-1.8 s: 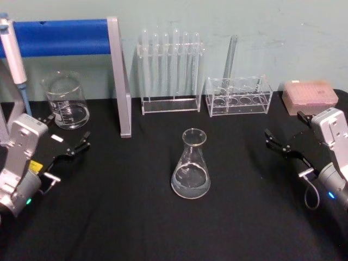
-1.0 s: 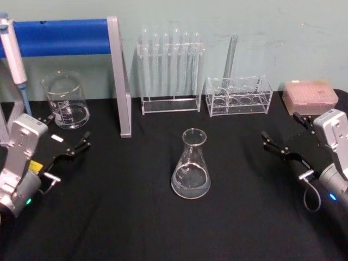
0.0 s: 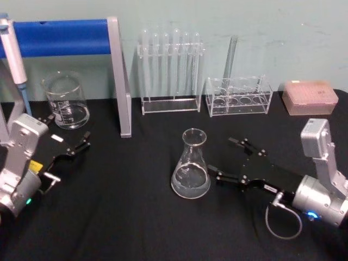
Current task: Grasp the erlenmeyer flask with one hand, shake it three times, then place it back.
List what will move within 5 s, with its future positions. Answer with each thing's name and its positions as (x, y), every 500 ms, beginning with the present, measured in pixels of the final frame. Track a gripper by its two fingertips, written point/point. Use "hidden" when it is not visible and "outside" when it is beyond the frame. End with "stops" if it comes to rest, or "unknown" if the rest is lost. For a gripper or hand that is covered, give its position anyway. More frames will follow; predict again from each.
glass erlenmeyer flask: (191, 167) (191, 167) (191, 167) (191, 167) (191, 167) (191, 167) (191, 167) (191, 167) (195, 151) (208, 131) (223, 111)
robot's right gripper: (211, 169)/(231, 143) (194, 161)/(214, 137) (185, 158)/(204, 134) (180, 160)/(199, 135) (181, 159)/(199, 135) (182, 156)/(197, 137) (186, 152)/(194, 141) (186, 152)/(194, 141) (189, 137)/(199, 127) (215, 94)/(229, 87) (223, 90)/(237, 84)

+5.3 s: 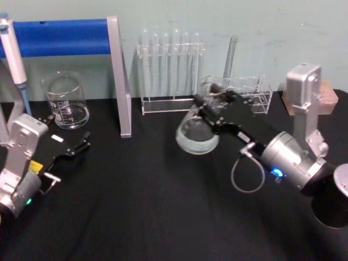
glass erlenmeyer flask: (202, 119) (194, 121) (185, 122) (238, 110) (249, 110) (205, 116) (176, 121) (242, 102) (260, 102) (212, 115) (213, 113)
robot's right gripper: (198, 99)/(212, 91) (141, 124)/(153, 112) (167, 108)/(180, 97) (245, 87)/(260, 81) (257, 87)/(273, 81) (186, 101)/(200, 91) (173, 102)/(186, 92) (237, 83)/(252, 76) (271, 80)/(287, 75) (209, 94)/(223, 85) (176, 104)/(189, 93)

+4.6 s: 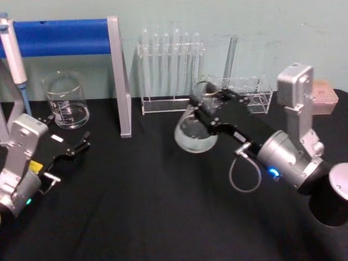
glass erlenmeyer flask: (198, 118) (217, 112) (241, 107) (271, 108) (232, 115) (194, 126) (179, 136) (180, 144) (181, 154) (181, 164) (179, 169)
robot's right gripper: (193, 99)/(207, 90) (181, 101)/(194, 91) (243, 86)/(259, 79) (279, 86)/(296, 81) (223, 96)/(237, 89) (176, 112)/(189, 101) (175, 113)/(188, 103) (174, 124)/(185, 112) (174, 138)/(184, 126) (174, 147)/(184, 135) (172, 153)/(181, 141)

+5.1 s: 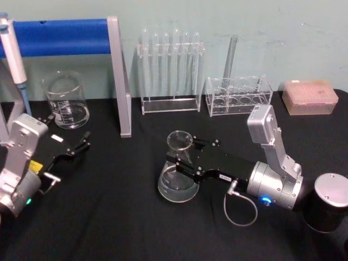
glass erlenmeyer flask: (178, 170) (178, 172) (177, 175) stops
robot's right gripper: (172, 154)/(180, 142) (170, 157)/(178, 144) (169, 160)/(177, 147) (169, 163)/(177, 151) (170, 164)/(178, 152) (170, 164)/(178, 152) (167, 169)/(182, 147) (166, 172)/(184, 145) (169, 174)/(187, 148) (192, 178)/(211, 152) (223, 146)/(248, 127)

